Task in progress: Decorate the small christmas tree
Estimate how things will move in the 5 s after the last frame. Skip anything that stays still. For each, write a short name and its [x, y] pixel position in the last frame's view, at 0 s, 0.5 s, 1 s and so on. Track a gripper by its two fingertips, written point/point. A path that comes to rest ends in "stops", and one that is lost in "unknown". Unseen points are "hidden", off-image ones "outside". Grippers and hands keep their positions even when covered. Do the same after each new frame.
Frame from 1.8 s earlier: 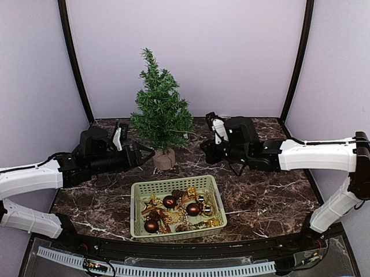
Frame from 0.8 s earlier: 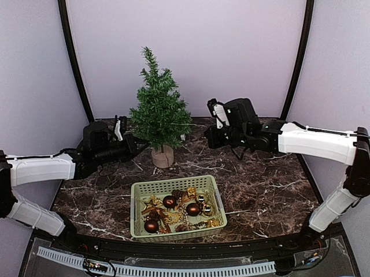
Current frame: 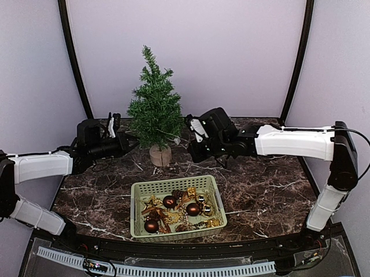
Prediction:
thin wire string lights: [177, 138] [177, 136] [177, 136] [176, 137] [176, 138] [176, 139] [175, 141] [172, 146] [171, 149] [170, 151] [169, 153]
left gripper: [140, 139]/[140, 142] [139, 140]/[138, 143] [138, 140]/[138, 143] [137, 138]/[137, 141] [145, 139]/[145, 141] [161, 147]/[161, 150] [160, 143]/[160, 146] [148, 141]/[148, 144] [146, 141]/[145, 143] [143, 141]/[142, 143] [141, 141]/[140, 143]
right gripper: [187, 147]/[187, 149] [190, 135]/[190, 137] [187, 132]/[187, 134] [180, 139]/[180, 141] [178, 141]/[178, 143] [177, 144]/[177, 146] [180, 145]/[180, 147] [187, 142]/[187, 144] [185, 150]/[185, 152] [183, 159]/[184, 161] [183, 167]/[183, 168]

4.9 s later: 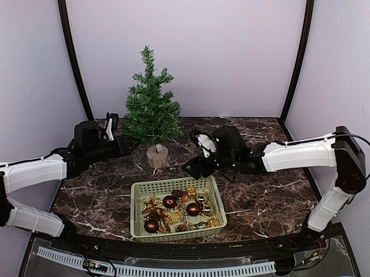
thin wire string lights: [169, 154] [172, 153] [177, 149] [185, 137] [188, 126] [188, 119] [185, 116] [183, 115] [180, 119] [177, 126] [173, 132]
left gripper: [140, 141]/[140, 143] [142, 144]/[142, 146] [142, 146]/[141, 148] [139, 146]/[138, 148] [138, 144]/[137, 146] [138, 141]/[137, 143] [135, 135]/[135, 137] [137, 131]/[137, 133] [144, 131]/[144, 134] [146, 130]/[145, 132] [147, 128]/[146, 130]
right gripper: [182, 167]/[182, 168] [189, 165]/[190, 167] [200, 156]/[201, 159] [214, 132]/[214, 134] [220, 113]/[220, 115] [219, 101]/[219, 104] [213, 96]/[213, 100] [208, 96]/[208, 99] [202, 102]/[202, 105] [194, 115]/[194, 118] [186, 127]/[186, 130]

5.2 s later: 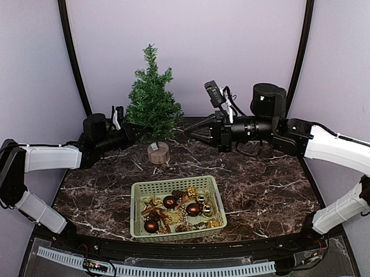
thin wire string lights: [172, 134] [171, 133] [177, 127] [183, 116] [184, 107] [181, 103] [175, 101] [171, 99] [171, 98] [171, 96] [169, 96]
left gripper: [147, 128]/[146, 130] [147, 128]/[146, 130] [146, 129]/[146, 131] [144, 132]/[143, 134] [143, 136]/[143, 138] [142, 137]/[141, 140] [136, 132]/[135, 134] [130, 123]/[130, 125] [136, 123]/[135, 125] [156, 139]/[156, 141] [154, 136]/[153, 138]
right gripper: [184, 130]/[184, 133] [180, 128]/[180, 130] [192, 117]/[192, 119] [203, 97]/[203, 99] [203, 81]/[203, 83] [197, 75]/[197, 78] [191, 75]/[191, 77] [188, 74]/[188, 76] [187, 72]/[187, 74] [187, 66]/[187, 68] [184, 65]/[184, 67]

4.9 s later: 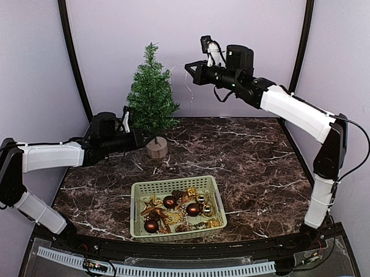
small green christmas tree: [151, 104] [151, 107] [151, 110] [149, 110] [146, 109] stops
thin wire string lights: [169, 96] [169, 96] [170, 96] [170, 101] [170, 108] [169, 109] [168, 108] [167, 109] [165, 113] [163, 117] [162, 116]
left gripper: [156, 134]/[156, 137] [147, 139]/[147, 142] [141, 144]/[141, 146] [134, 143]/[134, 145] [125, 139]/[125, 141] [125, 129]/[124, 132] [131, 137]/[131, 140] [141, 142]/[141, 144] [133, 135]/[133, 137] [125, 128]/[125, 131] [132, 130]/[131, 132]
right gripper: [184, 65]/[184, 68] [184, 64]/[184, 66] [186, 64]/[186, 67] [189, 76]/[189, 79] [191, 94]/[191, 96] [189, 98]/[189, 101] [186, 96]/[186, 99] [185, 99]/[185, 101] [183, 104]/[183, 106] [180, 108]/[180, 110] [176, 105]/[176, 108]

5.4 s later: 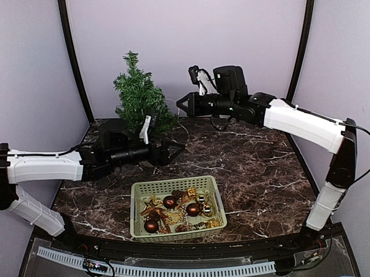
thin wire string lights: [162, 115] [163, 115] [165, 116] [168, 118] [168, 119] [169, 118] [175, 114] [180, 104] [181, 105] [182, 112] [182, 114]
left gripper: [186, 146]/[186, 148] [193, 141]/[193, 143] [197, 132]/[197, 134] [198, 126]/[198, 128] [198, 126]/[198, 127] [196, 124]/[196, 126] [179, 124]/[179, 126] [137, 138]/[137, 140] [133, 138]/[133, 141] [126, 136]/[125, 138] [126, 126]/[126, 128]
right gripper: [176, 102]/[176, 104] [180, 102]/[180, 104] [194, 111]/[194, 114] [201, 133]/[201, 136] [197, 150]/[197, 152] [200, 152]/[200, 153] [210, 138]/[210, 140] [222, 123]/[222, 126] [223, 124]/[223, 126] [225, 132]/[225, 134] [221, 135]/[221, 137]

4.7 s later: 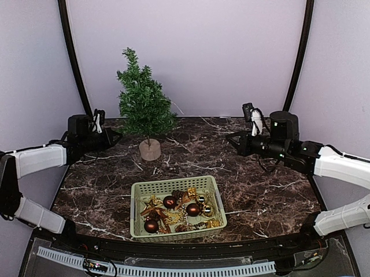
thin wire string lights: [182, 115] [182, 113] [182, 110] [182, 110] [182, 115] [177, 121] [179, 117] [177, 119] [178, 121] stops
left gripper: [123, 134]/[122, 137] [129, 120]/[128, 122] [131, 130]/[130, 133] [135, 131]/[135, 133] [131, 130]/[131, 132] [118, 128]/[118, 130] [122, 127]/[121, 129] [119, 124]/[119, 126] [126, 125]/[126, 127] [132, 128]/[131, 130] [137, 130]/[136, 132]
right gripper: [225, 136]/[225, 138] [217, 134]/[217, 136] [213, 131]/[213, 133] [214, 130]/[214, 132] [216, 134]/[216, 136] [212, 140]/[212, 143] [211, 131]/[211, 134] [209, 135]/[209, 137] [211, 139]/[211, 142] [212, 142]/[212, 144] [214, 144]/[214, 147]

